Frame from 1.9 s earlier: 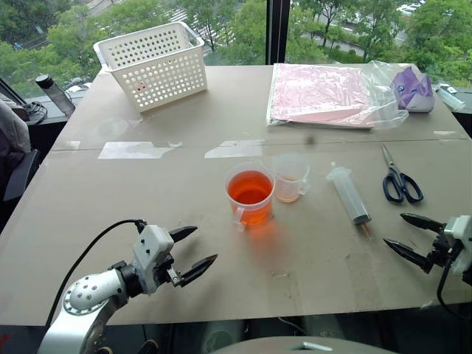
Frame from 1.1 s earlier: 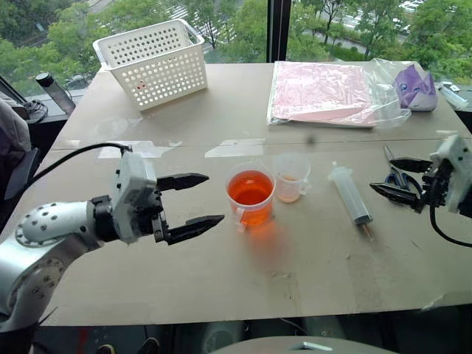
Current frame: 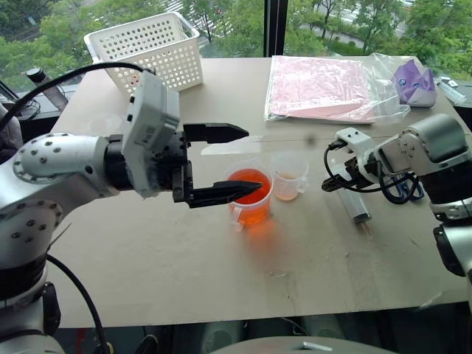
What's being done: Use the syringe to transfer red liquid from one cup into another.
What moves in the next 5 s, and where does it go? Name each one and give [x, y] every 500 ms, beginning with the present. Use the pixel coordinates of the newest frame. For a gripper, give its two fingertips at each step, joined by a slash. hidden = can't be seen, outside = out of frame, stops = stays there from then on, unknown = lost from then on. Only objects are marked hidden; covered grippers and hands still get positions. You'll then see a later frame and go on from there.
large clear plastic syringe: [350, 197] [345, 192] [334, 140] [270, 67] [266, 92] [256, 122] [246, 145] [248, 144] [249, 144] [250, 142] [251, 139]
left gripper: [249, 134]/[263, 185] [247, 137]/[261, 187] [211, 62]/[234, 107] [176, 7]/[197, 13] [188, 11]/[207, 19] [207, 40]/[225, 66] [224, 66]/[240, 106] [232, 77]/[246, 114] [251, 97]/[254, 103] [252, 92]/[256, 97] [253, 86]/[257, 91]
right gripper: [332, 176]/[322, 187] [332, 170]/[324, 181] [323, 117]/[316, 125] [275, 24]/[251, 41] [272, 62]/[250, 80] [259, 96]/[240, 115] [247, 121]/[231, 143] [249, 120]/[232, 142] [250, 121]/[234, 142] stops

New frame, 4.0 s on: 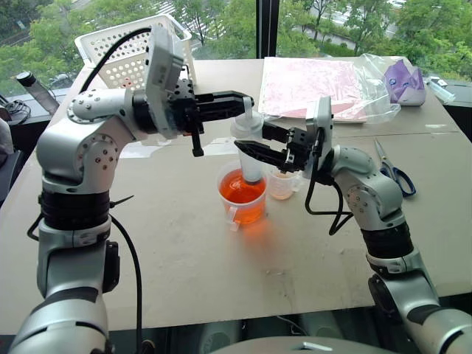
large clear plastic syringe: [249, 144] [250, 142] [251, 139] [250, 139] [245, 146] [250, 132] [278, 95] [297, 102] [294, 116] [293, 118] [290, 119]
left gripper: [251, 97]/[254, 103] [252, 92]/[256, 97] [253, 86]/[257, 91] [250, 82]/[254, 90] [237, 82]/[243, 102] [213, 62]/[221, 86] [221, 26]/[233, 46] [258, 21]/[270, 40] [284, 51]/[293, 74] [292, 62]/[296, 80] [292, 69]/[295, 76]
right gripper: [250, 121]/[234, 142] [251, 120]/[235, 140] [252, 119]/[235, 139] [251, 119]/[234, 139] [247, 126]/[230, 146] [252, 114]/[235, 132] [284, 74]/[263, 89] [301, 83]/[283, 99] [297, 97]/[279, 114] [295, 100]/[278, 118] [293, 99]/[276, 118]

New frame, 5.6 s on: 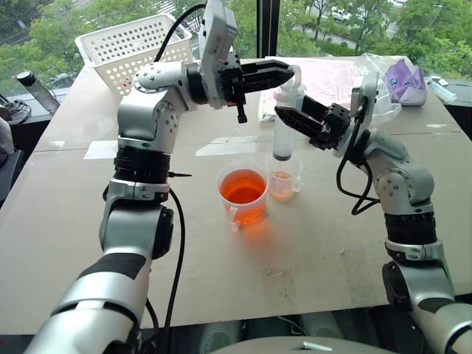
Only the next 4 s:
large clear plastic syringe: [288, 117] [298, 95] [300, 76] [299, 74] [224, 19] [175, 170] [197, 190] [200, 194] [200, 194]
left gripper: [291, 67]/[295, 73] [295, 73]/[303, 92] [296, 85]/[307, 108] [296, 92]/[308, 111] [235, 33]/[251, 46] [179, 181]/[191, 186] [188, 196]/[207, 209] [192, 213]/[217, 236] [199, 238]/[224, 263]
right gripper: [292, 90]/[274, 108] [305, 67]/[285, 83] [308, 48]/[286, 65] [310, 46]/[281, 72] [346, 78]/[327, 100] [351, 159]/[339, 183] [351, 169]/[338, 197] [363, 206]/[350, 235] [372, 226]/[356, 254]

